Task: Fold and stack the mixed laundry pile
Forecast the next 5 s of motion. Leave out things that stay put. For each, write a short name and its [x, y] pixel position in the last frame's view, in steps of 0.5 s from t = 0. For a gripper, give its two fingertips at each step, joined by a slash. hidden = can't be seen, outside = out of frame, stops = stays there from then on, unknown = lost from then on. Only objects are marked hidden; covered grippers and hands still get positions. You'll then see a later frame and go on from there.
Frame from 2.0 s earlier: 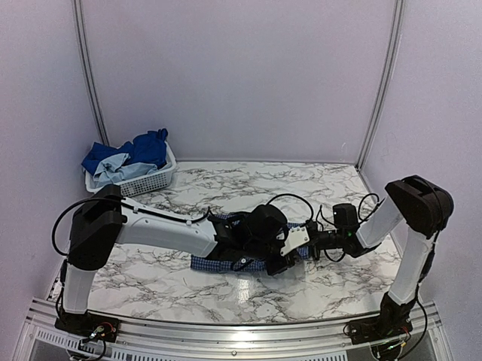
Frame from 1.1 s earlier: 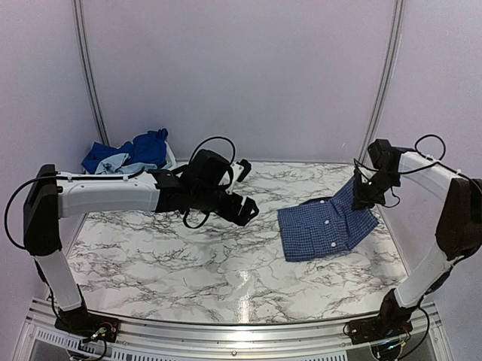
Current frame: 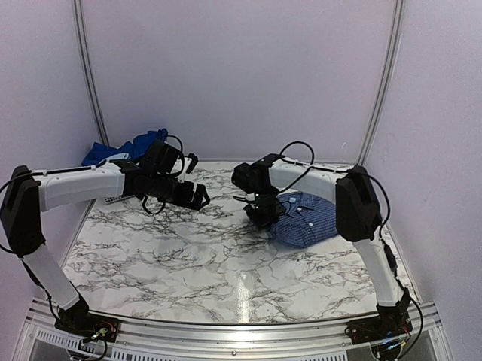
dark blue checked shirt: [306, 220] [286, 226] [265, 233] [258, 239] [251, 244] [251, 244] [251, 244] [251, 244] [251, 242] [249, 238] [246, 237]
robot's left gripper: [185, 196]/[209, 201] [186, 199]/[208, 202] [234, 234]/[249, 238] [202, 228]/[215, 229] [206, 215]/[217, 215] [205, 213]/[217, 215] [212, 216]/[213, 216] [204, 213]/[212, 214] [209, 218]/[210, 218] [198, 206]/[198, 206] [196, 215]/[198, 215]
robot's right gripper: [268, 229]/[269, 229] [248, 172]/[266, 176] [294, 224]/[305, 226] [296, 221]/[306, 223] [303, 232]/[315, 235] [300, 239]/[310, 242] [302, 233]/[304, 234] [303, 233]/[303, 233] [303, 233]/[303, 233] [302, 212]/[302, 212] [293, 223]/[294, 223]

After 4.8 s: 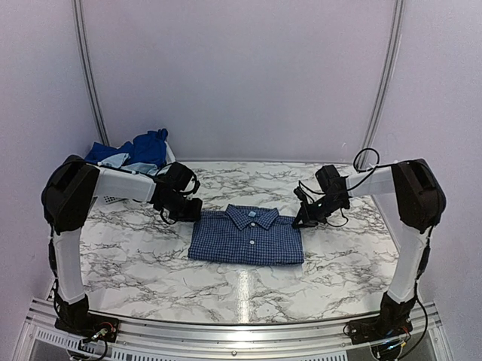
dark blue checked shirt: [246, 237] [246, 237] [218, 239] [161, 241] [136, 237] [132, 236] [128, 237] [123, 237] stops
robot's left gripper: [198, 218]/[198, 218] [215, 198]/[241, 202] [238, 239]/[264, 243] [139, 244]/[165, 247] [131, 228]/[155, 236] [147, 233]/[175, 230] [172, 238]/[199, 234] [153, 251]/[174, 249] [149, 166]/[178, 159] [111, 131]/[134, 121] [121, 162]/[144, 156]
robot's right gripper: [294, 225]/[294, 225] [301, 194]/[315, 198] [310, 191]/[324, 197] [309, 195]/[322, 202] [308, 194]/[321, 202] [308, 192]/[319, 199] [308, 191]/[319, 199] [308, 191]/[319, 199] [308, 188]/[319, 197] [310, 187]/[322, 195] [311, 187]/[324, 196]

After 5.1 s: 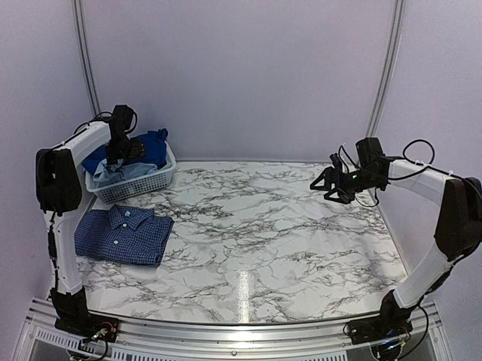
light blue T-shirt: [122, 171] [122, 171] [121, 164] [123, 129] [148, 108] [240, 131] [277, 218] [273, 229] stops
robot's left gripper: [117, 161]/[141, 156] [92, 169]/[114, 162] [106, 157]/[106, 157] [110, 65]/[110, 65] [144, 17]/[144, 17] [259, 46]/[259, 46] [191, 143]/[215, 134] [197, 140]/[221, 133] [202, 188]/[223, 189] [205, 194]/[205, 194] [205, 168]/[205, 168]
robot's right gripper: [311, 187]/[324, 196] [311, 187]/[324, 196] [311, 187]/[324, 196] [311, 186]/[323, 196] [311, 185]/[323, 194] [311, 184]/[323, 193] [320, 182]/[334, 191] [297, 194]/[311, 202] [284, 190]/[299, 196] [266, 197]/[282, 201] [284, 212]/[302, 214]

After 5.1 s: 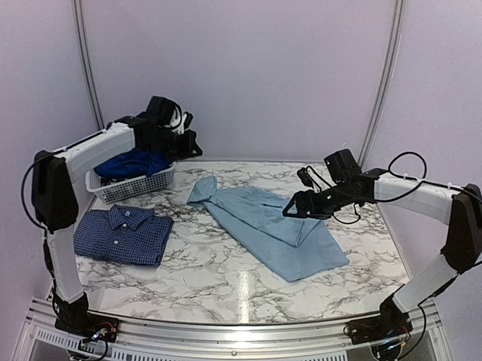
light blue T-shirt: [274, 230] [274, 230] [274, 230] [274, 230] [274, 230] [272, 220] [259, 166] [249, 134] [246, 152] [247, 141] [246, 144]
robot's left gripper: [201, 153]/[201, 153] [192, 88]/[192, 88] [195, 180]/[211, 178] [201, 179]/[217, 179] [206, 187]/[206, 187] [203, 160]/[203, 160] [192, 101]/[192, 101] [170, 59]/[170, 59] [175, 54]/[175, 54] [173, 58]/[173, 58] [145, 12]/[145, 12]
robot's right gripper: [284, 213]/[302, 214] [286, 204]/[304, 204] [285, 221]/[304, 219] [288, 222]/[307, 219] [291, 226]/[300, 225] [303, 209]/[303, 209] [331, 129]/[331, 129] [356, 104]/[356, 104] [345, 112]/[345, 112] [343, 109]/[343, 109] [363, 92]/[363, 92]

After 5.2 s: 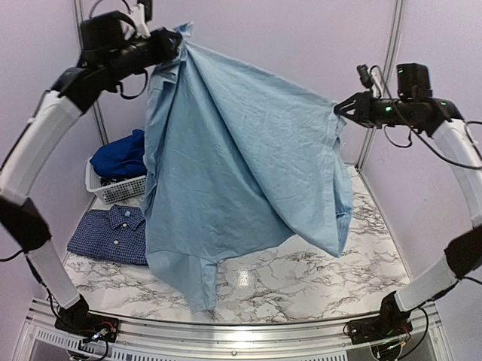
light blue T-shirt: [237, 164] [229, 245] [229, 246] [229, 246] [230, 245] [239, 241] [252, 237] [251, 238] [252, 233] [257, 226] [256, 225]
robot's left gripper: [178, 38]/[180, 37] [174, 142]/[201, 142] [177, 186]/[205, 191] [176, 195]/[203, 200] [178, 199]/[205, 206] [173, 197]/[200, 204] [173, 199]/[200, 206] [172, 244]/[197, 251] [179, 230]/[190, 231] [177, 216]/[196, 218] [185, 243]/[199, 246]
robot's right gripper: [335, 110]/[341, 113] [330, 166]/[346, 173] [322, 220]/[332, 223] [314, 207]/[324, 208] [321, 215]/[321, 215] [334, 187]/[334, 187] [336, 159]/[347, 160] [310, 230]/[321, 231] [319, 228]/[328, 231] [331, 219]/[345, 222] [335, 239]/[348, 242]

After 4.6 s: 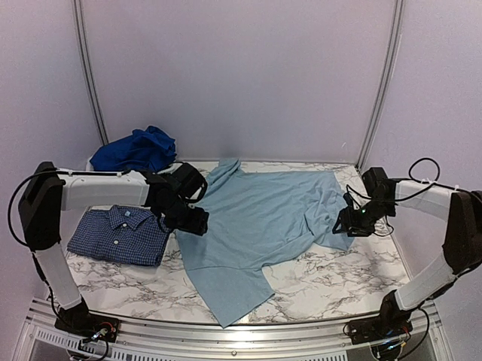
light blue T-shirt: [257, 226] [255, 225] [246, 219] stops
robot's left gripper: [186, 226]/[205, 230] [184, 240]/[196, 243] [172, 230]/[183, 232] [170, 226]/[180, 228] [167, 223]/[182, 226] [163, 216]/[180, 216] [160, 222]/[177, 221] [160, 217]/[177, 216] [159, 217]/[177, 216] [154, 231]/[170, 229] [162, 266]/[179, 264]
robot's right gripper: [334, 230]/[348, 234] [334, 245]/[347, 248] [336, 225]/[336, 225] [345, 210]/[346, 210] [343, 204]/[354, 209] [339, 219]/[346, 223] [350, 195]/[359, 199] [341, 211]/[348, 218] [340, 221]/[344, 225] [344, 217]/[345, 217] [352, 221]/[353, 221]

